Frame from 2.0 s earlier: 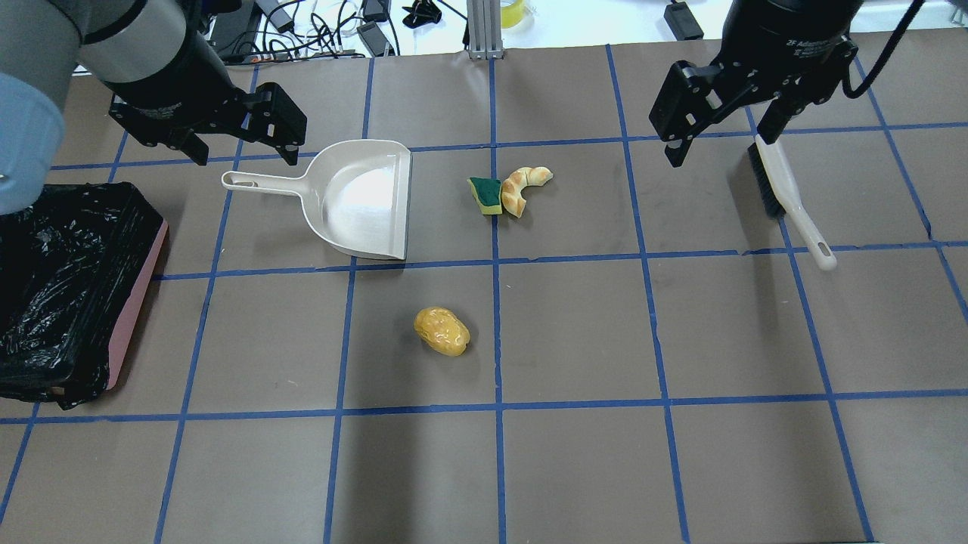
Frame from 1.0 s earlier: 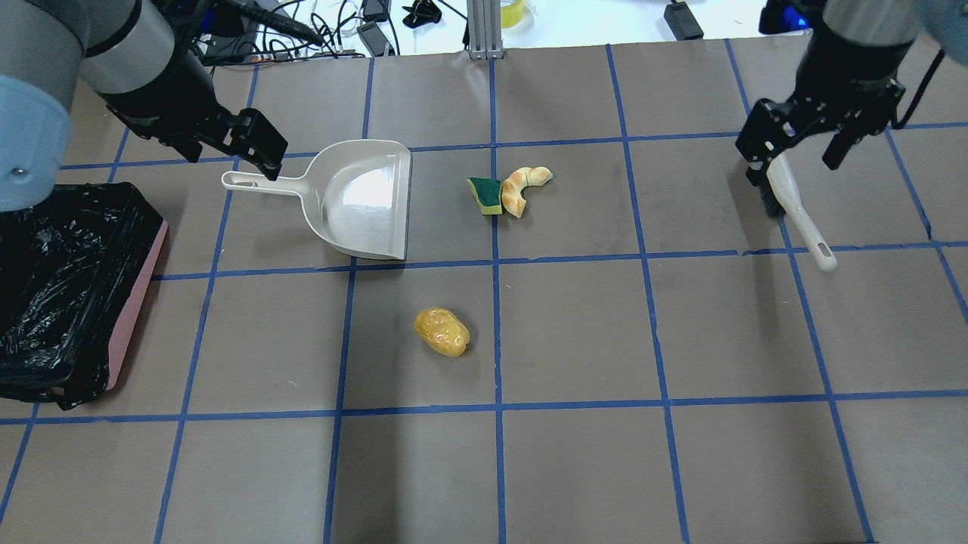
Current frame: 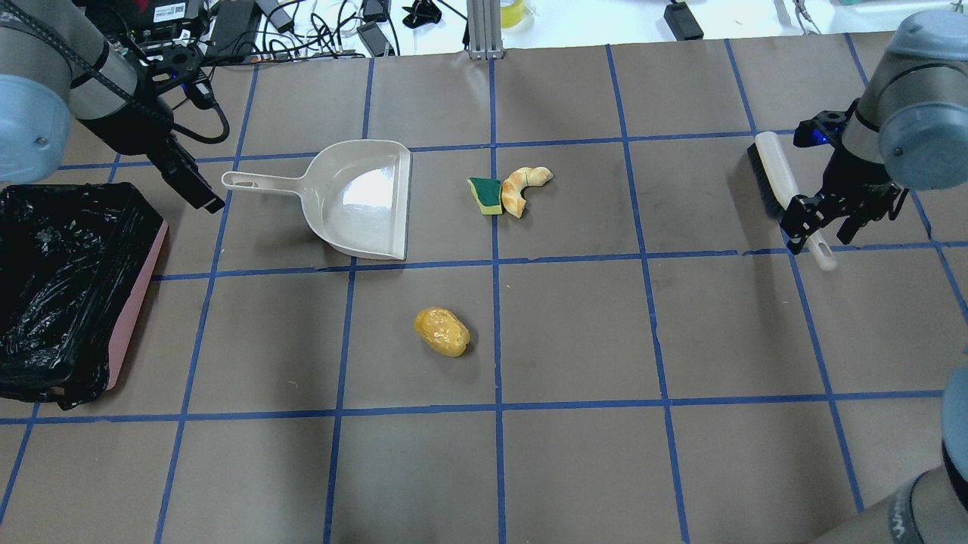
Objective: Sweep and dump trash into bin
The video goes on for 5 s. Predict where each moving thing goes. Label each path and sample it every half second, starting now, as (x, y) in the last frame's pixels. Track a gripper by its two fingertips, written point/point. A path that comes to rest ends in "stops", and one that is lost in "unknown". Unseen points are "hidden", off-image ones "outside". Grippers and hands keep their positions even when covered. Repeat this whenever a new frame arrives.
white dustpan: (348, 196) (348, 196) (348, 196) (348, 196) (348, 196) (348, 196) (348, 191) (348, 190) (347, 195) (345, 223) (338, 278)
white brush with black bristles: (786, 193) (786, 193) (781, 191) (761, 175) (660, 178) (560, 190) (487, 218) (398, 227) (375, 214) (425, 193) (508, 248)
green and yellow sponge: (486, 195) (486, 195) (486, 195) (486, 195) (486, 195) (486, 195) (427, 220) (343, 219) (331, 219) (329, 248) (320, 301)
croissant: (523, 189) (523, 189) (523, 189) (523, 189) (523, 189) (520, 189) (459, 211) (378, 213) hidden (364, 247) (359, 302)
robot's left gripper: (190, 165)/(218, 206) (208, 146)/(209, 196) (238, 152)/(236, 199) (248, 157)/(247, 202) (255, 168)/(254, 212) (261, 172)/(261, 211) (266, 186)/(266, 202) (266, 185)/(266, 201) (264, 184)/(264, 199) (260, 211)/(257, 228) (250, 257)/(246, 275)
robot's right gripper: (792, 251)/(839, 242) (797, 258)/(839, 251) (810, 256)/(827, 253) (790, 241)/(808, 238) (673, 234)/(691, 228) (562, 249)/(578, 246) (491, 278)/(508, 277) (393, 286)/(410, 287) (360, 272)/(377, 275) (428, 256)/(446, 257) (508, 308)/(528, 309)

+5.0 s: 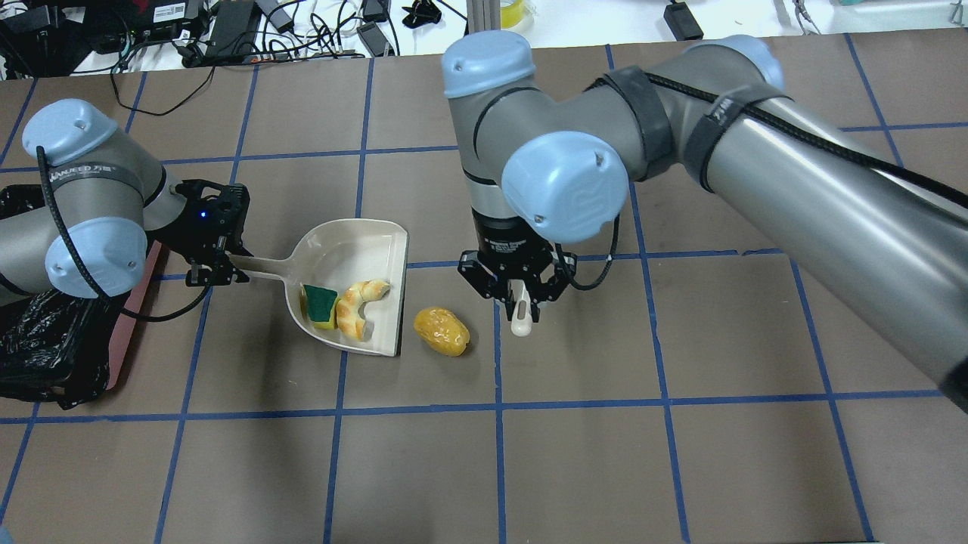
white dustpan: (337, 283) (335, 301) (334, 305) (334, 305) (334, 305) (331, 305) (319, 303) (292, 281) (184, 244) (23, 230) (5, 286)
white brush with black bristles: (514, 252) (514, 328) (485, 390) (451, 389) (407, 357) (376, 327) (401, 312) (470, 266) (607, 214) (723, 173) (771, 178)
green and yellow sponge: (319, 305) (315, 325) (315, 330) (315, 331) hidden hidden (296, 328) (280, 313) (170, 280) (5, 266) hidden
croissant: (358, 307) (356, 326) (355, 330) (354, 331) hidden hidden (333, 307) (318, 284) (205, 246) (36, 224) hidden
yellow potato: (442, 331) (442, 331) hidden (425, 319) (379, 283) (348, 269) (336, 271) (312, 249) (192, 210) (11, 195) hidden
robot's left gripper: (250, 261)/(245, 279) (244, 281)/(239, 300) (244, 285)/(239, 304) (243, 286)/(239, 305) (243, 286)/(239, 305) (243, 286)/(238, 305) (228, 286)/(224, 304) (198, 274)/(196, 293) (66, 257)/(67, 276) outside outside
robot's right gripper: (511, 315)/(532, 317) (514, 392)/(534, 395) (460, 470)/(479, 476) (422, 480)/(441, 486) (375, 436)/(393, 440) (341, 409)/(358, 412) (383, 399)/(401, 399) (473, 336)/(493, 335) (604, 278)/(625, 276) (731, 244)/(751, 244) (791, 248)/(809, 246)

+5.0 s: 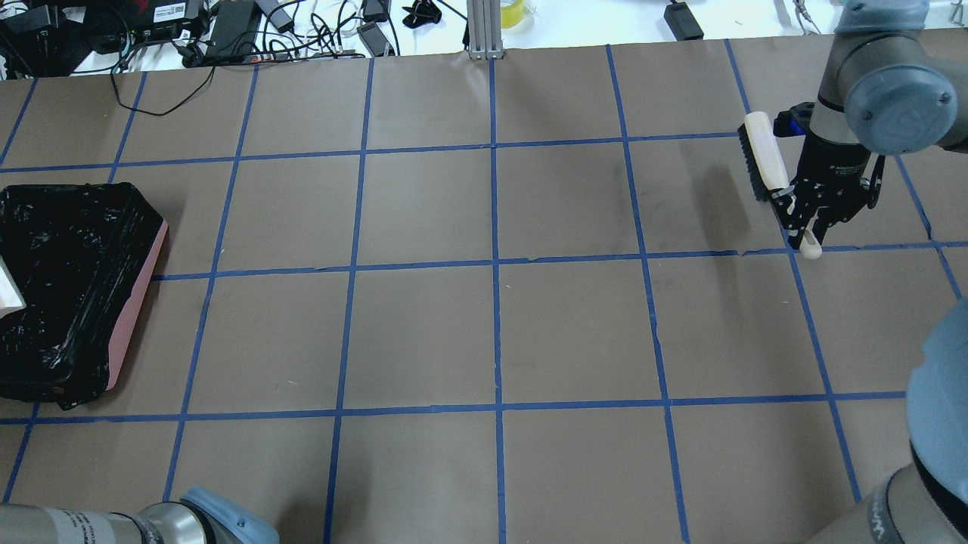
white dustpan: (3, 290) hidden hidden hidden (13, 233) (102, 177) (215, 142) (295, 158) (332, 178) (338, 183) (344, 188)
white brush with black bristles: (774, 178) (779, 189) (776, 198) stops
green and yellow sponge: hidden hidden (5, 306) (56, 298) (59, 293) (59, 293) (59, 293) (59, 293) hidden hidden (59, 293)
robot's left gripper: outside outside outside outside outside outside (114, 127)/(112, 147) (219, 142)/(216, 159) (252, 164)/(250, 180) (263, 175)/(261, 191) (246, 143)/(241, 189)
robot's right gripper: (792, 247)/(810, 246) (794, 257)/(812, 255) (793, 264)/(811, 263) (782, 261)/(828, 256) (781, 226)/(846, 217) (730, 202)/(807, 189) (727, 195)/(818, 182) (708, 189)/(799, 180) (696, 192)/(785, 183) stops

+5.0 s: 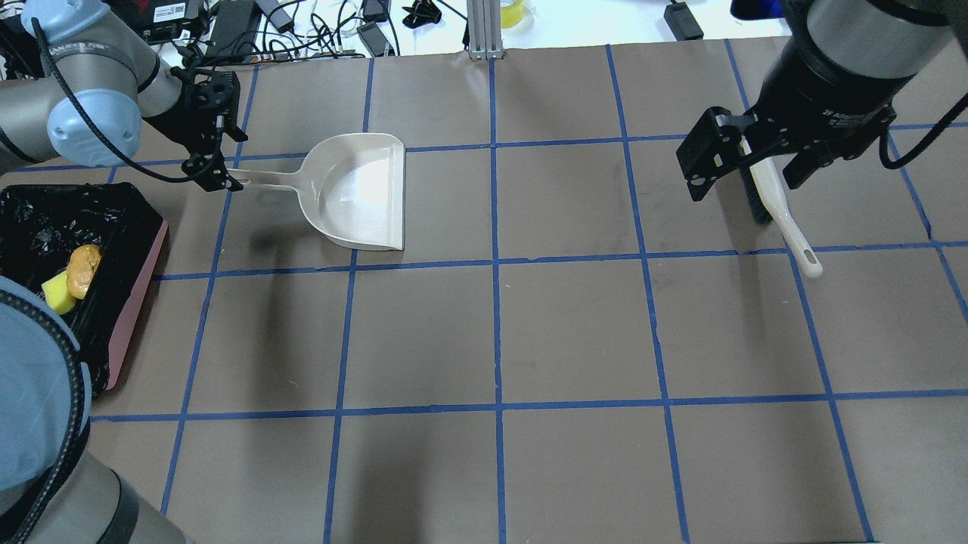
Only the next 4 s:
robot's left gripper: (245, 141)/(241, 187) (263, 119)/(271, 168) (283, 109)/(318, 154) (251, 127)/(314, 155) (213, 158)/(291, 168) (211, 181)/(290, 187) stops
robot's right gripper: (695, 193)/(783, 183) (696, 191)/(784, 181) (699, 162)/(785, 149) (715, 153)/(799, 138) (724, 155)/(807, 141) stops

